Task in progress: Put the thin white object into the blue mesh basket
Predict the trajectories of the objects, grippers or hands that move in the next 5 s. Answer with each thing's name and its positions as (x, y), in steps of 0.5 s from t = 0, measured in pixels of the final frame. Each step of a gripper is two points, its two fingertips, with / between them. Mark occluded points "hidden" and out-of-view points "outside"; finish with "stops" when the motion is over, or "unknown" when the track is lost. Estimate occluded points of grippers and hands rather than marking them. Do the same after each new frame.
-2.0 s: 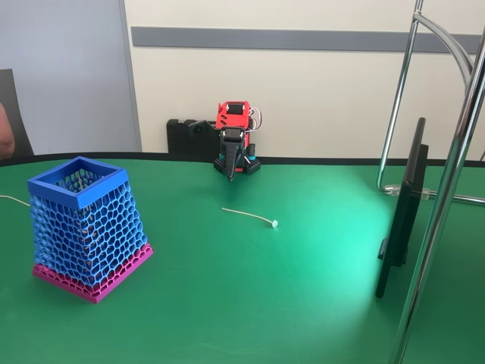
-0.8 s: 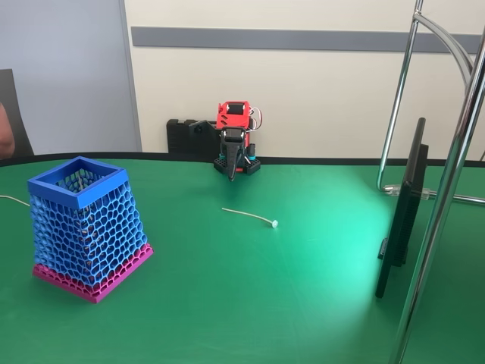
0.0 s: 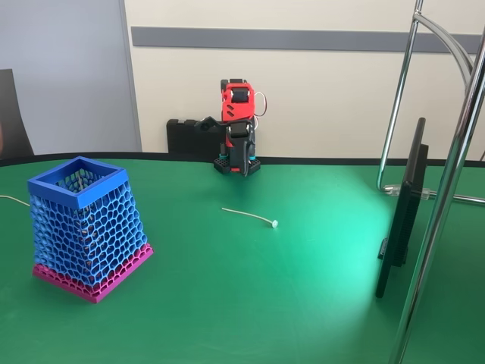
thin white wire with round head: (252, 216) (252, 216) (252, 216) (252, 216) (252, 216) (252, 216) (252, 216) (253, 216) (253, 215) (254, 209) (252, 201)
black robot gripper: (246, 177)/(245, 174) (269, 183)/(267, 181) (274, 195)/(268, 196) (276, 205)/(269, 208) (275, 213)/(268, 216) (273, 220)/(267, 222) (273, 222)/(267, 224) (273, 222)/(268, 224) (273, 220)/(270, 221) (276, 212)/(273, 213) (277, 202)/(274, 202)

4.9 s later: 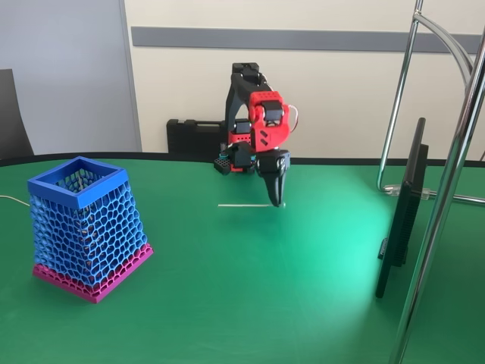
thin white wire with round head: (254, 205) (237, 177) (192, 137) (147, 135) (116, 142) (90, 146) (82, 147) (92, 147) (124, 233) (122, 300) (118, 300)
black robot gripper: (279, 206)/(276, 206) (267, 176)/(264, 178) (220, 134)/(220, 136) (171, 129)/(171, 133) (132, 133)/(134, 138) (96, 134)/(100, 140) (83, 138)/(92, 146) (97, 133)/(107, 145) (96, 138)/(105, 146) (134, 145)/(141, 149) (194, 142)/(198, 147)

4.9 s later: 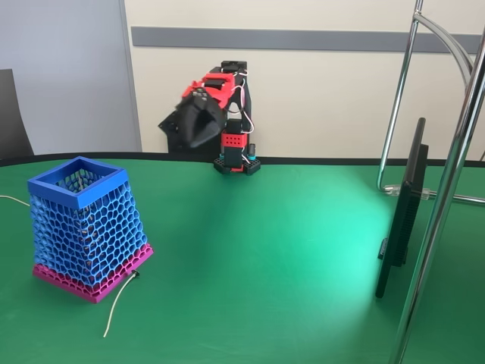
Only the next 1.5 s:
black robot gripper: (186, 142)/(191, 146) (242, 146)/(242, 148) (236, 174)/(236, 172) (236, 178)/(236, 176)

